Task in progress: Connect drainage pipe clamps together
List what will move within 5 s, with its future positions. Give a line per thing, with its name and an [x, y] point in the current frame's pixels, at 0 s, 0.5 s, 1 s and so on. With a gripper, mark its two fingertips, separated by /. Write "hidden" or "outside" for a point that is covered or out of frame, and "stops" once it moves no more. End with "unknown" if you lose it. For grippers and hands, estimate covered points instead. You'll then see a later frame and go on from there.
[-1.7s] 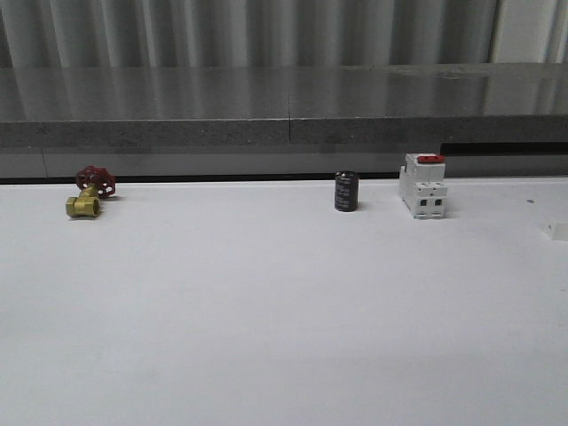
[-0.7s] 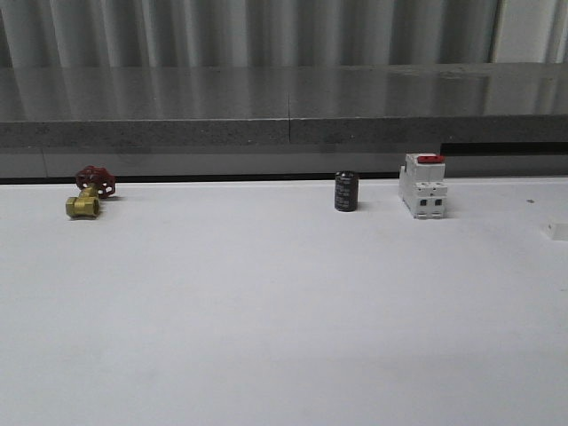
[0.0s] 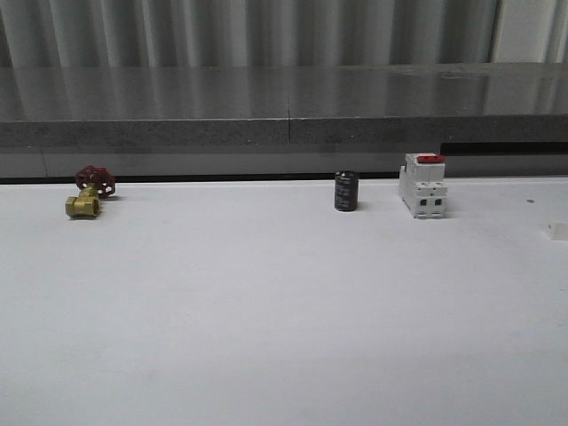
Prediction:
white half-ring pipe clamp: hidden hidden hidden hidden hidden hidden hidden hidden [107, 188] [182, 234] [180, 257]
robot's left gripper: outside outside outside outside outside outside outside outside [76, 158]/[90, 158] [151, 205]/[164, 206] [145, 225]/[159, 227]

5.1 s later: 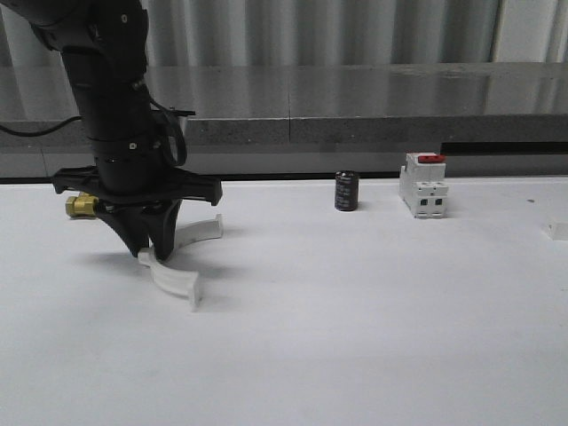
robot's left gripper: [143, 225]/[162, 227] [122, 209]/[176, 218] [50, 50]/[113, 55] outside outside stops

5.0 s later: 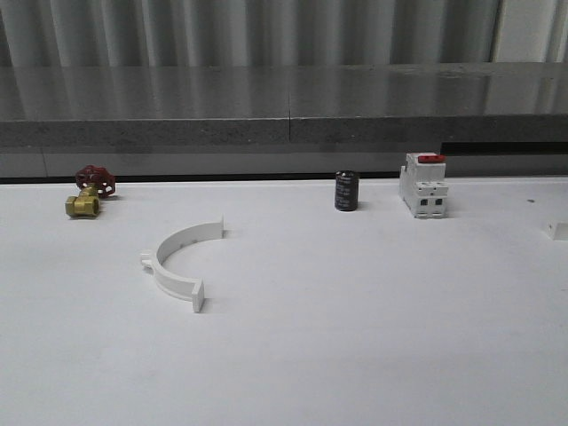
white half-ring pipe clamp: [559, 230] [559, 230] [559, 230] [474, 200] [371, 202] [282, 236] [258, 247] [249, 257] [244, 262] stops
robot's right gripper: outside outside outside outside [375, 192]/[395, 191] [291, 242]/[310, 241] [283, 253]/[302, 253] [273, 258]/[292, 258] [271, 266]/[290, 267] [268, 267]/[288, 268] [254, 264]/[292, 267]

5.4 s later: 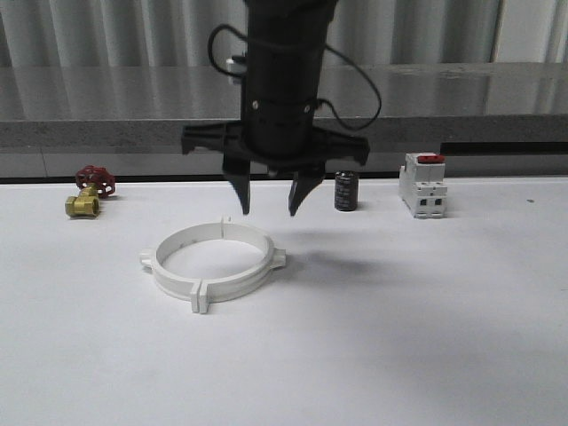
robot's right gripper: [250, 213]/[289, 214] [391, 81]/[430, 80] outside outside outside outside outside outside stops

